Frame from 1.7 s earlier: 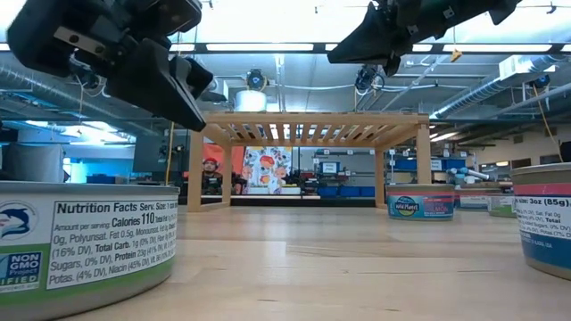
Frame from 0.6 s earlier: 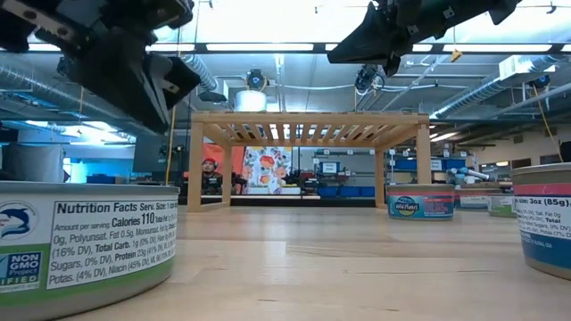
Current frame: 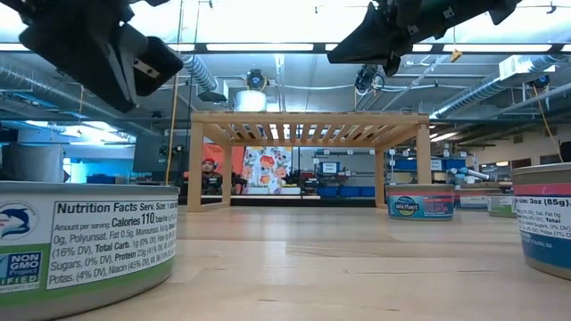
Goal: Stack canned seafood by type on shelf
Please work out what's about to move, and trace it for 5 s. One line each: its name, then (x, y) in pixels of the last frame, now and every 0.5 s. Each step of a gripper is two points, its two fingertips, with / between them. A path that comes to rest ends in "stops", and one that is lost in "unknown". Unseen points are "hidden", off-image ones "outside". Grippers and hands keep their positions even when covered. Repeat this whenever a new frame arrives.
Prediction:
pink and blue salmon can: (420, 202) (420, 202) (420, 202) (417, 202) (395, 203) (377, 204) (376, 204) (376, 204) (370, 197) (361, 186) (354, 183)
robot's left gripper: (127, 108)/(127, 108) (257, 100)/(257, 100) (308, 127)/(308, 127) (302, 126)/(302, 126) (298, 131)/(298, 131) (307, 117)/(304, 118) (352, 160)/(350, 168) (354, 176)/(352, 187) (356, 185)/(354, 195) (347, 198)/(347, 198) (336, 204)/(336, 204)
robot's right gripper: (328, 59)/(328, 61) (327, 57)/(327, 59) (322, 50)/(323, 52) (402, 170)/(402, 170) (383, 189)/(383, 189) (371, 148)/(371, 148) (427, 93)/(426, 93) (434, 86)/(433, 86) (430, 84)/(430, 85) (429, 83)/(428, 83) (429, 78)/(428, 78)

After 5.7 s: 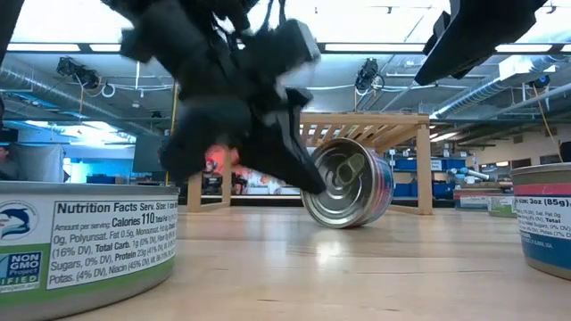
pink and blue salmon can: (347, 183) (345, 183) (345, 183) (346, 183) (345, 183) (338, 170) (303, 106) (270, 51) (269, 49) (269, 38) (253, 20)
robot's left gripper: (321, 190)/(321, 190) (317, 117)/(317, 117) (309, 133)/(307, 136) (273, 86)/(273, 86) (261, 93)/(261, 93) (261, 94)/(261, 94) (252, 75)/(251, 75) (240, 69)/(239, 69) (240, 70)/(240, 70) (247, 75)/(247, 75) (248, 74)/(248, 74)
robot's right gripper: (420, 81)/(419, 83) (404, 103)/(403, 108) (382, 111)/(385, 123) (341, 129)/(361, 148) (340, 155)/(359, 170) (348, 162)/(355, 169) (309, 87)/(316, 105) (272, 30)/(282, 48) (274, 30)/(281, 48) (274, 21)/(280, 39) (260, 3)/(267, 22)

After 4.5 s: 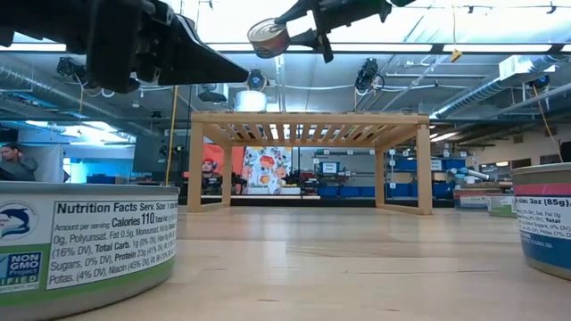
pink and blue salmon can: (269, 38) (253, 20) (231, 37) (244, 84) (243, 92) (242, 101) (241, 101) (241, 101) (241, 101) (245, 104) (245, 104)
robot's right gripper: (274, 21)/(280, 39) (260, 3)/(267, 22) (235, 21)/(243, 37) (246, 68)/(254, 83) (251, 79)/(258, 94) (246, 88)/(254, 103) (244, 88)/(253, 107) (243, 86)/(254, 107) (246, 79)/(256, 101) (251, 91)/(263, 109) (257, 79)/(264, 93)

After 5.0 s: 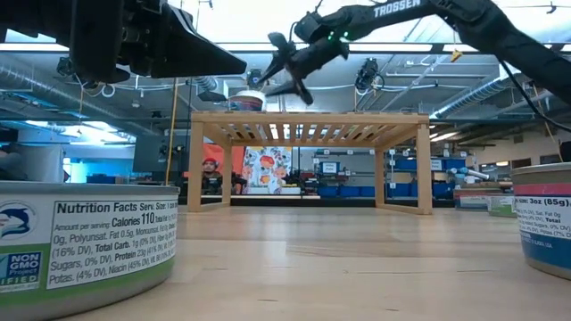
green tuna can: (71, 248) (71, 248) (71, 248) (71, 248) (71, 248) (71, 248) (71, 248) (71, 248) (71, 248) (87, 231) (159, 169)
robot's left gripper: (244, 67)/(244, 67) (244, 68)/(244, 68) (242, 74)/(242, 74) (239, 82)/(239, 82) (239, 81)/(239, 81) (254, 53)/(253, 53) outside (143, 129)/(139, 127) (147, 183)/(126, 174) (177, 200)/(159, 194) (201, 209)/(195, 210)
robot's right gripper: (257, 79)/(264, 93) (272, 71)/(273, 71) (277, 78)/(277, 78) (255, 82)/(255, 82) (277, 71)/(277, 71) (373, 75)/(373, 75) (408, 54)/(408, 54) (395, 63)/(395, 63) stops

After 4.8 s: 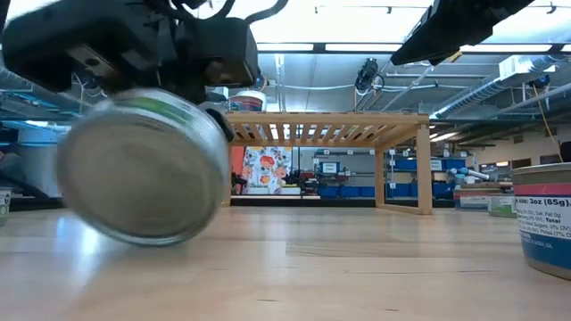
green tuna can: (143, 168) (182, 172) (214, 177) (234, 178) (235, 178) (235, 177) (250, 178) (245, 177) stops
robot's left gripper: (190, 210)/(181, 209) (214, 205)/(213, 205) (218, 220)/(218, 220) (242, 212)/(242, 212) (226, 220)/(226, 220) (259, 181)/(259, 181) (268, 149)/(268, 149) (221, 129)/(221, 129) (193, 118)/(193, 118) (192, 133)/(192, 133) (190, 146)/(190, 146)
robot's right gripper: (393, 62)/(393, 62) (393, 62)/(393, 62) (393, 62)/(393, 62) (393, 62)/(393, 63) (390, 68)/(389, 68) (388, 64)/(387, 65) (388, 65)/(388, 66) (377, 97)/(377, 97) (318, 88)/(317, 88) (270, 80)/(264, 94) (271, 88)/(262, 111)

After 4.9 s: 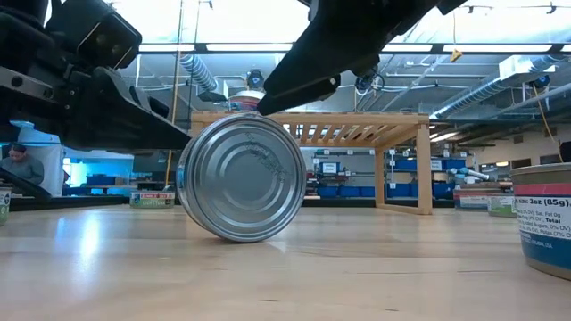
green tuna can: (241, 177) (241, 177) (241, 177) (241, 178) (241, 178) (241, 177) (237, 169) (234, 160) (285, 91) (330, 66) (355, 83)
robot's right gripper: (271, 89)/(262, 110) (270, 113)/(257, 132) (264, 120)/(254, 135) (261, 123)/(254, 137) (257, 125)/(250, 136) (258, 122)/(249, 137) (260, 127)/(251, 137) (256, 154)/(249, 158) (286, 85)/(283, 87) (341, 44)/(342, 34) (355, 87)/(354, 77)

